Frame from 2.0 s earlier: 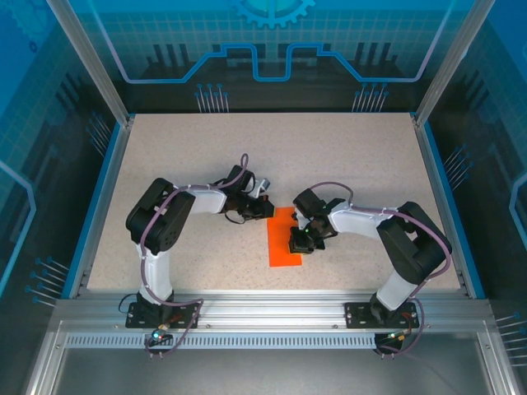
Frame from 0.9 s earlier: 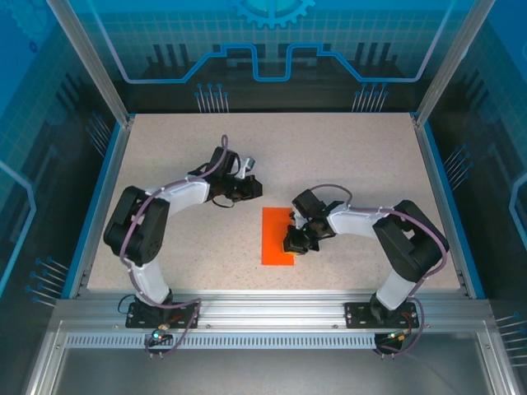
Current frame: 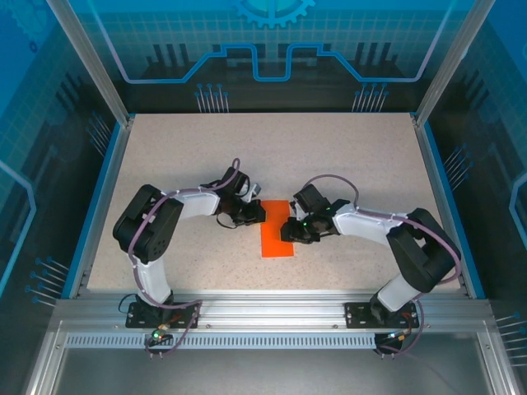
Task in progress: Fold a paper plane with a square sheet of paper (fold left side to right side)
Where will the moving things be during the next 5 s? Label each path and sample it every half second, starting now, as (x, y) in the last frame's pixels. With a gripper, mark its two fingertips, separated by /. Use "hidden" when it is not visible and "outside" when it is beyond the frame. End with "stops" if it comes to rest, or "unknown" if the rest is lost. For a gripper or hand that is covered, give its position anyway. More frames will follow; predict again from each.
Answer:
robot's left gripper: (264, 222)/(265, 221) (264, 223)/(266, 223) (264, 225)/(266, 225) (264, 225)/(267, 224) (268, 235)/(271, 235) (264, 241)/(267, 241) stops
robot's right gripper: (283, 238)/(291, 239) (295, 236)/(303, 238) (292, 241)/(299, 244) (292, 245)/(300, 248) (293, 246)/(301, 249) (292, 249)/(299, 251) (289, 251)/(297, 253) stops

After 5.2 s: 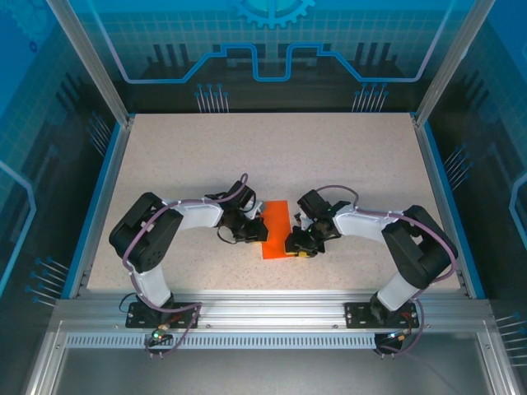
robot's left gripper: (264, 241)/(266, 241) (264, 241)/(267, 241) (265, 241)/(267, 241) (259, 228)/(269, 229) (259, 232)/(272, 239) (269, 232)/(284, 245) (276, 241)/(290, 257) (285, 241)/(299, 260) (284, 243)/(291, 252) (285, 246)/(285, 246) (283, 245)/(283, 245)
robot's right gripper: (287, 253)/(295, 255) (283, 249)/(291, 251) (283, 240)/(291, 243) (283, 230)/(289, 232) (284, 215)/(284, 215) (280, 216)/(284, 217) (280, 216)/(284, 218) (280, 216)/(284, 218) (279, 217)/(283, 219) (281, 219)/(285, 221) (285, 205)/(296, 210)

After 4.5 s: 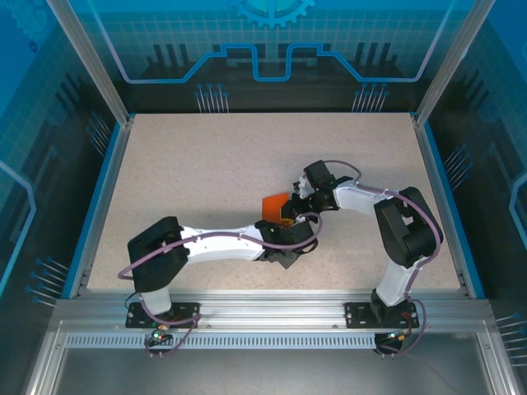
robot's left gripper: (285, 246)/(286, 246) (283, 245)/(284, 245) (274, 239)/(274, 239) (268, 234)/(269, 235) (265, 234)/(266, 234) (264, 230)/(265, 231) stops
robot's right gripper: (281, 219)/(285, 221) (284, 206)/(295, 210) (292, 239)/(294, 239) (291, 252)/(291, 252) (290, 252)/(290, 252) (290, 252)/(290, 252) (290, 252)/(290, 252) (290, 252)/(290, 252) (291, 252)/(291, 252) (291, 252)/(291, 252) (289, 237)/(289, 237)

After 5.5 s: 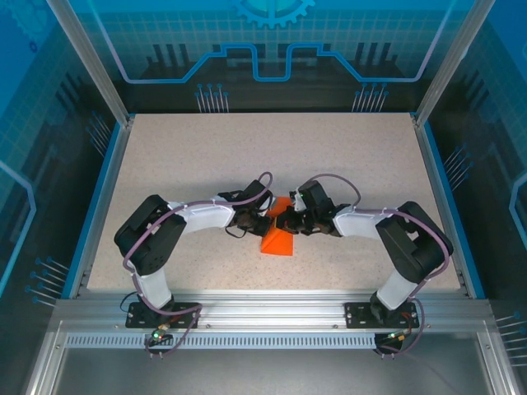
robot's left gripper: (265, 229)/(265, 229) (265, 229)/(265, 229) (265, 229)/(265, 230) (265, 229)/(265, 230) (256, 221)/(266, 225) (267, 247)/(273, 248) (270, 249)/(276, 250) (268, 248)/(274, 249) (267, 248)/(272, 249) (266, 251)/(270, 251) (268, 251)/(268, 251)
robot's right gripper: (276, 225)/(276, 225) (276, 229)/(276, 229) (279, 232)/(279, 232) (281, 233)/(281, 233) stops

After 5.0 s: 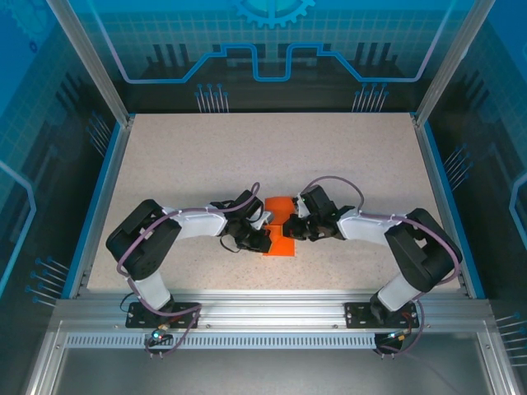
robot's right gripper: (283, 233)/(283, 233) (275, 240)/(275, 240) (276, 243)/(276, 243) (277, 242)/(277, 242) (285, 237)/(285, 237) (295, 230)/(295, 230) (298, 224)/(298, 224) (283, 236)/(283, 236) stops

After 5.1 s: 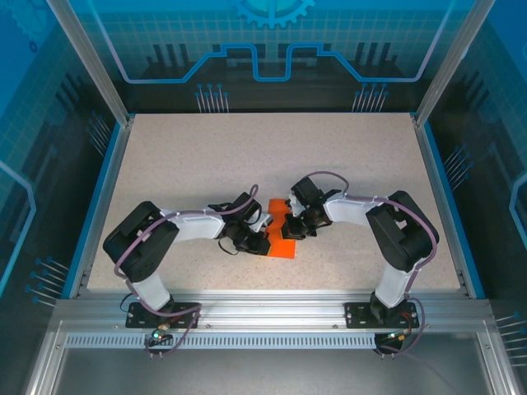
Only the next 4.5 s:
orange folded paper: (282, 228) (283, 228) (283, 228) (283, 228) (283, 228) (283, 228) (282, 227) (285, 189) (274, 160) (267, 156)
robot's left gripper: (267, 254)/(267, 254) (261, 257)/(262, 257) (258, 233)/(269, 233) (268, 228)/(277, 228) (272, 227)/(273, 227) (270, 224)/(270, 224) (261, 222)/(271, 223) (238, 201)/(253, 194) (249, 176)/(256, 173) (257, 172)/(260, 172)
robot's right gripper: (285, 238)/(285, 238) (285, 238)/(285, 238) (284, 218)/(293, 218) (294, 225)/(307, 224) (295, 227)/(309, 228) (283, 229)/(297, 232) (278, 229)/(282, 230) (287, 199)/(287, 199) (280, 161)/(280, 161) (267, 166)/(268, 165)

